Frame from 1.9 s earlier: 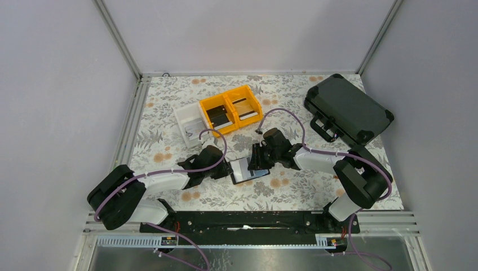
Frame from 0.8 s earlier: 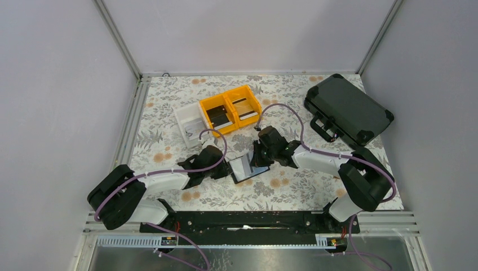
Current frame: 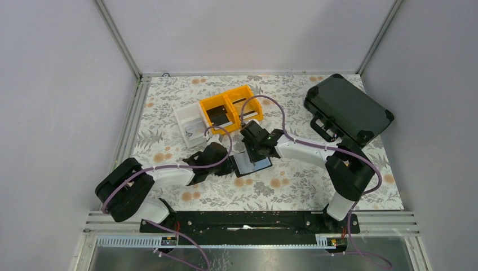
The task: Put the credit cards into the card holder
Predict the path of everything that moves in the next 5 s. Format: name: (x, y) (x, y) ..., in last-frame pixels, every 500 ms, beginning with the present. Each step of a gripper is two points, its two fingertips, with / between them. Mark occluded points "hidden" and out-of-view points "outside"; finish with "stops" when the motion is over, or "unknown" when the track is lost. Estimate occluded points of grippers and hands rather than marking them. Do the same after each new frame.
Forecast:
robot's left gripper: (233, 168)/(236, 168) (235, 167)/(238, 166) (236, 167)/(238, 166) (236, 167)/(239, 166) (235, 168)/(237, 168) (220, 166)/(230, 163) (192, 124)/(213, 120) (196, 127)/(214, 132) (198, 128)/(214, 135) (199, 133)/(215, 139) (199, 135)/(214, 141)
robot's right gripper: (251, 159)/(253, 158) (246, 161)/(251, 159) (248, 159)/(253, 158) (246, 159)/(250, 157) (241, 163)/(246, 161) (239, 161)/(246, 158) (259, 143)/(269, 141) (268, 142)/(280, 140) stops

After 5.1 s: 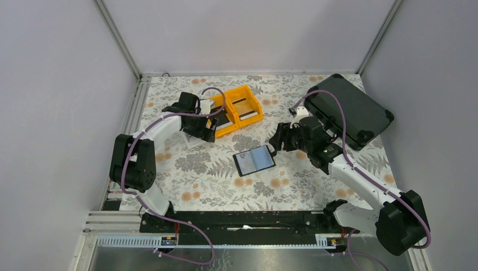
robot's left gripper: (198, 134)/(214, 140) (197, 135)/(212, 141) (197, 137)/(212, 143) (197, 136)/(210, 141) (198, 137)/(207, 140) (198, 137)/(203, 139) (198, 137)/(202, 139) (197, 140)/(202, 142) (192, 133)/(199, 136) (198, 129)/(210, 133) (221, 110)/(233, 117)

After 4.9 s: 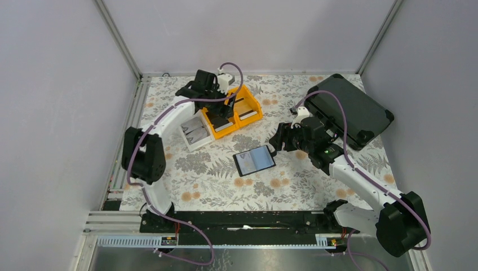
robot's left gripper: (220, 108)/(232, 115) (220, 120)/(233, 127) (222, 124)/(234, 131) (222, 125)/(233, 132) (221, 125)/(232, 132) (220, 126)/(232, 134) (219, 128)/(230, 135) (219, 129)/(230, 136) (219, 129)/(228, 135) (218, 129)/(225, 133) (218, 128)/(222, 131)

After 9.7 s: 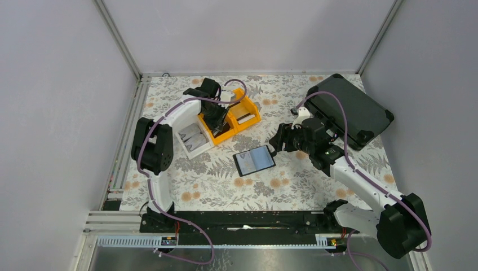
robot's left gripper: (220, 129)/(222, 130) (219, 127)/(221, 128) (216, 130)/(226, 135) (219, 134)/(228, 138) (219, 133)/(227, 137) (219, 134)/(224, 137) (220, 134)/(223, 135) (219, 134)/(221, 135) (217, 132)/(219, 133) (217, 134)/(219, 135) (218, 137)/(221, 138)

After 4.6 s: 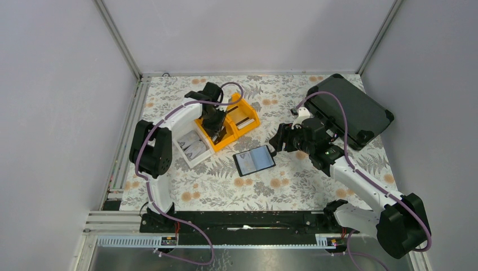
black credit card: (217, 134) hidden hidden hidden hidden hidden hidden hidden (220, 137) (222, 137) (232, 141)
robot's left gripper: (217, 134)/(220, 135) (218, 137)/(221, 138) (219, 140)/(225, 141) (218, 139)/(228, 142) (217, 140)/(230, 145) (218, 140)/(231, 146) (221, 141)/(229, 145) (222, 142)/(225, 143) (222, 141)/(223, 141) (220, 139)/(221, 140) (213, 121)/(213, 121)

